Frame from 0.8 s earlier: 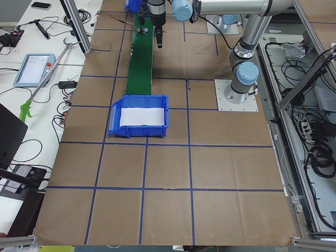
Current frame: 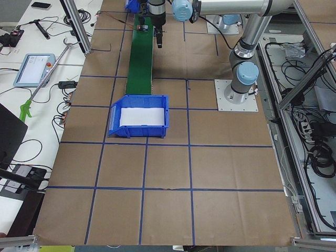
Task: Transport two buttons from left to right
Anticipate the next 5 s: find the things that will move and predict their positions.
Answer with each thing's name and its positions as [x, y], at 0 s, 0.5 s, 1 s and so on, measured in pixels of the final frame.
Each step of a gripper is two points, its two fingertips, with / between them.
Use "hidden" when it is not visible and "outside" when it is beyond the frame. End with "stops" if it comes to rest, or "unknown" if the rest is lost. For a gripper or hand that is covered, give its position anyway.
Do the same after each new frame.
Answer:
robot's right gripper: [142, 21]/[144, 14] [142, 24]/[144, 17] [144, 26]/[146, 20] [145, 27]/[146, 22] [144, 17]/[145, 14] outside outside outside outside [144, 1]/outside [144, 2]/outside

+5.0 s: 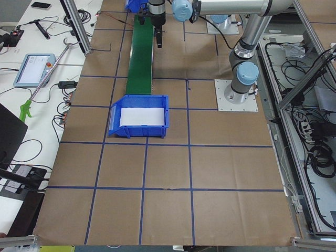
robot's right gripper: [144, 2]/outside outside outside outside outside outside outside outside stops

